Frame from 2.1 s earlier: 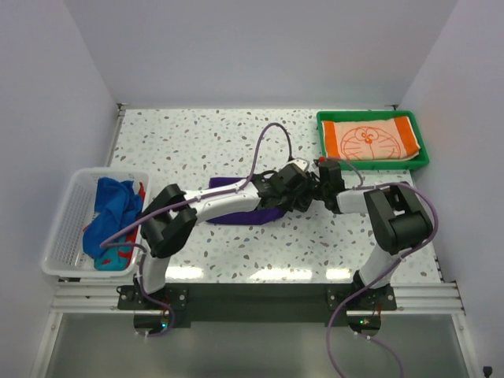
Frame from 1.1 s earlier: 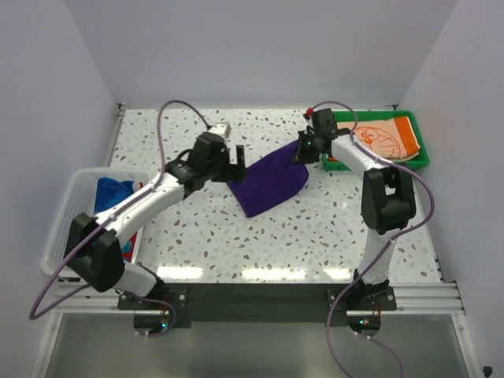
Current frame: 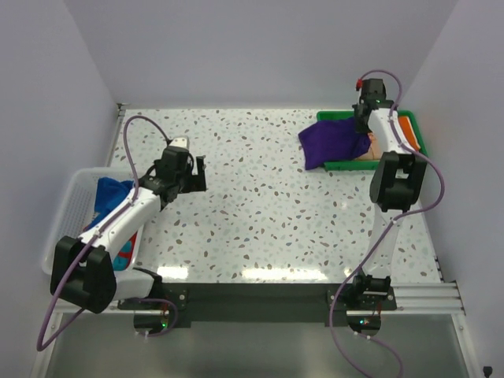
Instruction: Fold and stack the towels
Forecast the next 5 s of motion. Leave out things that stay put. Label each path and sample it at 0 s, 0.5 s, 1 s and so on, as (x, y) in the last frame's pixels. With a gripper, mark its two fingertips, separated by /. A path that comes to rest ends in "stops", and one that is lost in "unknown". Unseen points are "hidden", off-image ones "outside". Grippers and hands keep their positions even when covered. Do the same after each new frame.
purple towel: (334, 143) (344, 138) (358, 139) (366, 139) stops
blue towel: (113, 214) (113, 214) (113, 214) (113, 214) (113, 214) (113, 214) (113, 214) (146, 171) (252, 165) (255, 199) (255, 206)
robot's left gripper: (175, 184)/(201, 182) (176, 184)/(202, 182) (176, 184)/(202, 182) (175, 184)/(201, 182) (161, 171)/(189, 166) (93, 208)/(115, 189) (114, 210)/(114, 210) (139, 124)/(139, 124) (255, 151)/(255, 151) (241, 174)/(259, 175) (215, 195)/(241, 194)
robot's right gripper: (365, 132)/(365, 132) (378, 125)/(378, 125) (389, 124)/(389, 124) (391, 131)/(411, 129) (367, 126)/(396, 131) (280, 183)/(306, 177) (278, 195)/(302, 189) (283, 184)/(309, 177) (310, 161)/(341, 155) (304, 183)/(332, 176) (274, 223)/(291, 213)

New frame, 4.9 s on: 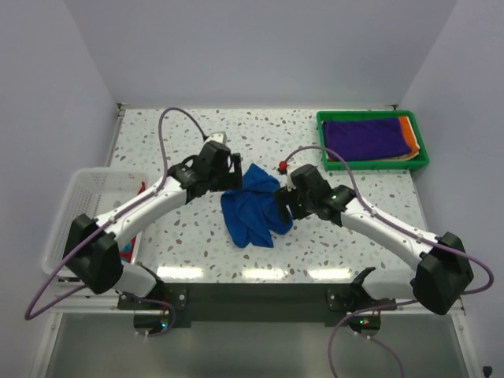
blue towel: (255, 206) (255, 206) (255, 206) (253, 207) (255, 183) (255, 161) (250, 171) (255, 184) (261, 174) (260, 161) (261, 165)
robot's left gripper: (217, 184)/(242, 183) (216, 236)/(238, 235) (229, 238)/(241, 236) (232, 240)/(232, 240) (210, 182)/(210, 182) (195, 88)/(195, 88) (164, 114)/(164, 114) (176, 110)/(176, 110) (218, 103)/(218, 103) (218, 130)/(218, 130) (220, 160)/(220, 160)
robot's right gripper: (279, 216)/(296, 207) (265, 244)/(275, 235) (269, 239)/(270, 238) (271, 235)/(271, 235) (293, 179)/(293, 179) (311, 105)/(311, 105) (336, 119)/(336, 119) (340, 116)/(340, 116) (303, 101)/(303, 101) (299, 123)/(299, 123) (304, 159)/(304, 159)

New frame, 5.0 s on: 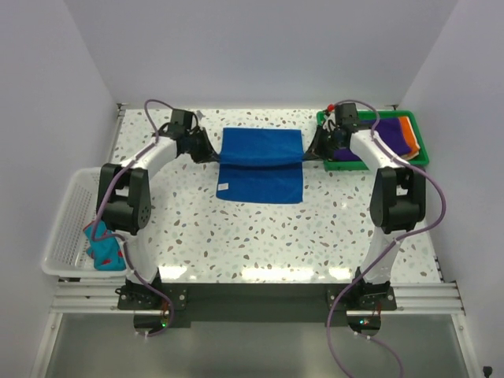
blue towel: (261, 165) (261, 168) (262, 174) (260, 175) (260, 157) (261, 148) (260, 165) (260, 171) (260, 174) (261, 178) (262, 178)
robot's left gripper: (220, 159)/(220, 159) (218, 156)/(218, 156) (219, 202)/(219, 202) (217, 164)/(217, 164) (220, 95)/(220, 95) (222, 83)/(222, 83) (220, 126)/(220, 126) (217, 149)/(217, 149) (209, 167)/(209, 167) (213, 200)/(213, 200) (213, 191)/(213, 191)
robot's right gripper: (304, 158)/(304, 158) (308, 158)/(308, 158) (304, 209)/(304, 209) (304, 182)/(304, 182) (304, 113)/(304, 113) (309, 92)/(309, 92) (308, 136)/(308, 136) (304, 160)/(304, 160) (300, 181)/(300, 181) (301, 211)/(301, 211) (302, 199)/(302, 199)

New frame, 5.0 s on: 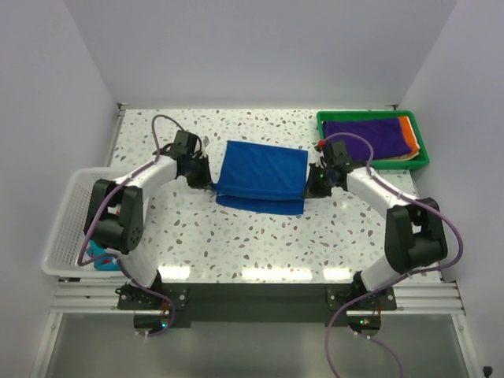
blue towel: (262, 178) (263, 161) (265, 157) (264, 169) (264, 174) (264, 175) (265, 178) (265, 180) (265, 175) (267, 161) (267, 162)
robot's left gripper: (214, 187)/(214, 187) (225, 96)/(225, 96) (231, 96)/(231, 96) (224, 147)/(225, 147) (218, 173)/(219, 173) (216, 170)/(217, 170) (219, 201)/(220, 201) (218, 200)/(218, 200) (219, 163)/(219, 163) (229, 101)/(229, 101) (231, 89)/(231, 89)
robot's right gripper: (302, 196)/(302, 196) (314, 111)/(314, 111) (318, 100)/(318, 100) (314, 152)/(314, 152) (306, 188)/(306, 188) (307, 183)/(307, 183) (309, 210)/(309, 210) (309, 212)/(309, 212) (311, 180)/(311, 180) (320, 114)/(320, 114) (322, 99)/(322, 99)

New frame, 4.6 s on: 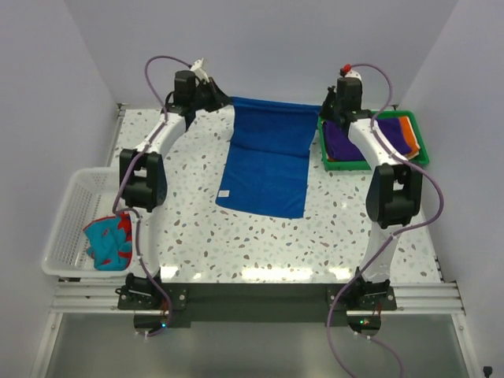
blue towel: (268, 158) (267, 164) (265, 171) (264, 174) (264, 177) (264, 179) (263, 181) stops
robot's left gripper: (232, 100)/(232, 100) (230, 84)/(230, 84) (227, 131)/(227, 131) (219, 156)/(220, 156) (215, 169)/(215, 169) (216, 186)/(216, 186) (215, 197)/(215, 197) (213, 192)/(214, 192) (213, 189)/(213, 189) (212, 201)/(213, 201) (206, 206)/(213, 205)
robot's right gripper: (322, 110)/(322, 110) (322, 96)/(322, 96) (314, 151)/(314, 151) (310, 169)/(310, 169) (308, 181)/(308, 181) (310, 200)/(310, 200) (307, 209)/(307, 209) (308, 201)/(308, 201) (309, 200)/(309, 200) (308, 213)/(308, 213) (308, 214)/(313, 216)

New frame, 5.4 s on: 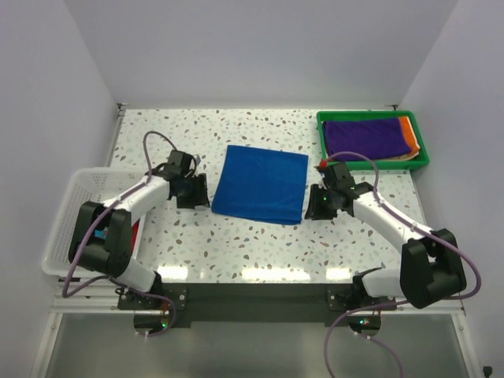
blue towel: (261, 185) (261, 185) (261, 185) (258, 195) (256, 212) (256, 217) stops
robot's left gripper: (195, 207)/(209, 205) (213, 192)/(220, 192) (223, 205)/(229, 205) (221, 217)/(225, 216) (213, 236)/(225, 234) (209, 163)/(229, 171) (222, 153)/(232, 168) (226, 162)/(231, 173) (227, 168)/(231, 177) (226, 172)/(228, 178) (224, 175)/(225, 178)
robot's right gripper: (305, 217)/(310, 217) (284, 207)/(287, 207) (287, 221)/(288, 221) (287, 229)/(289, 229) (291, 242)/(297, 241) (292, 180)/(304, 173) (291, 177)/(297, 170) (295, 185)/(298, 181) (297, 185)/(297, 185) stops

